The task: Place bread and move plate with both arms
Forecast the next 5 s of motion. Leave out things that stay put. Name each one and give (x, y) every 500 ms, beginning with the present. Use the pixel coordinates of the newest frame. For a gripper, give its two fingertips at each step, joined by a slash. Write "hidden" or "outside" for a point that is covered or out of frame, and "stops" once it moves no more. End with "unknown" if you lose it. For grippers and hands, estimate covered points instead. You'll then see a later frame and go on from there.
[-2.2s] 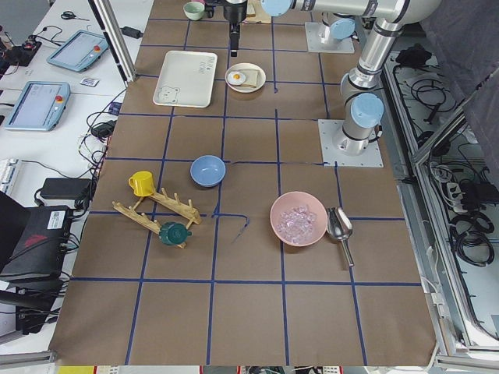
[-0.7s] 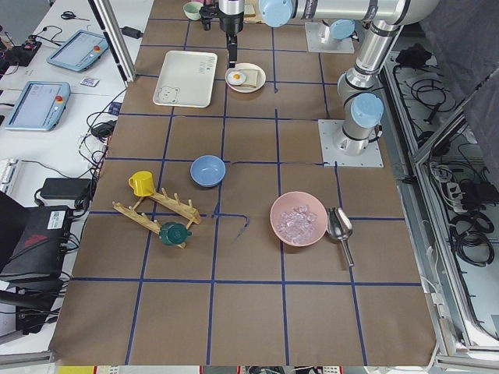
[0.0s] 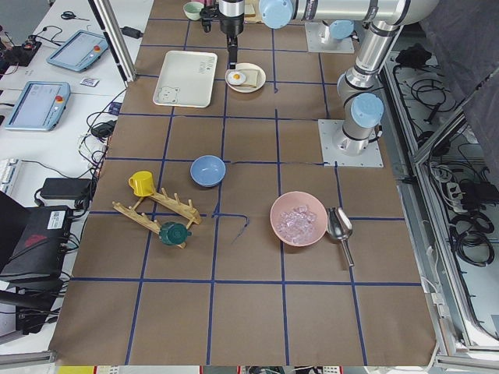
robot's right gripper: outside outside outside outside outside outside outside outside (237, 0)/outside (239, 6)/(235, 2) (240, 9)/(237, 5)

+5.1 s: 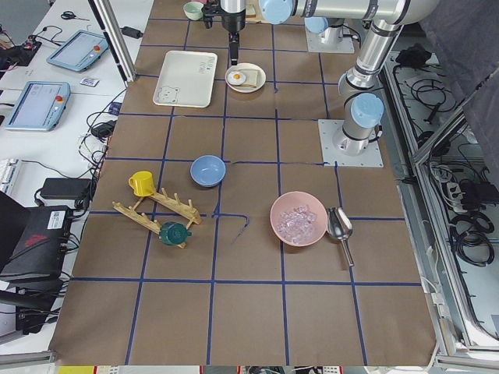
bread slice with brown crust: (249, 10) (250, 10) (251, 9) (249, 4) (242, 15) (235, 31) (242, 50) (248, 68) (246, 74) stops
robot's right gripper: (241, 9)/(238, 6) (242, 10)/(241, 8) (246, 5)/(246, 5) outside outside (234, 27)/(234, 27) (241, 59)/(241, 59) (248, 67)/(247, 67) (246, 69)/(245, 69) (239, 64)/(233, 64) (228, 44)/(220, 42)

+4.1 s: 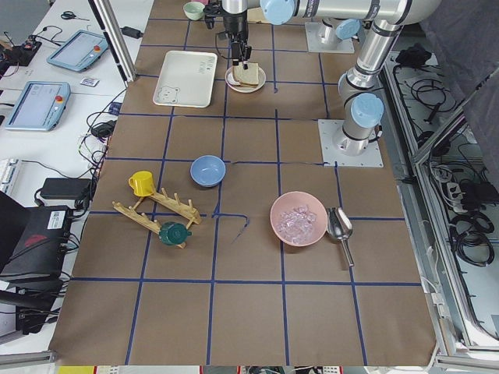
bread slice with brown crust: (246, 74) (245, 75) (243, 76) (242, 76) (242, 76) (242, 76) hidden hidden (235, 76) (225, 75) (207, 73)
round cream plate: (246, 77) (246, 77) (246, 77) (246, 77) (246, 77) (246, 77) (246, 77) (245, 77) (239, 78) (226, 77) (208, 75)
robot's left gripper: (236, 66)/(235, 49) (236, 66)/(235, 50) (236, 67)/(235, 50) (239, 75)/(235, 59) (243, 84)/(238, 68) (249, 95)/(243, 80) (251, 99)/(246, 85) (249, 98)/(247, 91) (246, 94)/(245, 93) (230, 90)/(230, 89) (204, 84)/(204, 84)
robot's right gripper: (245, 69)/(244, 69) (238, 63)/(231, 62) (226, 40)/(218, 37) outside outside stops

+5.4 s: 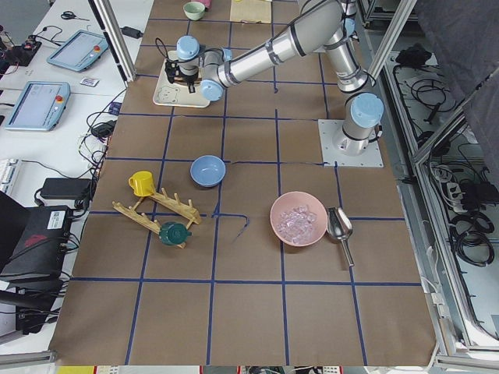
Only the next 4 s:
robot's left gripper: (190, 89)/(190, 88) (192, 93)/(192, 92) (195, 94)/(194, 90) (194, 93)/(193, 76) (206, 77)/(203, 59) (221, 62)/(218, 45) (227, 58)/(225, 42) (237, 55)/(235, 39) (235, 56)/(235, 40)

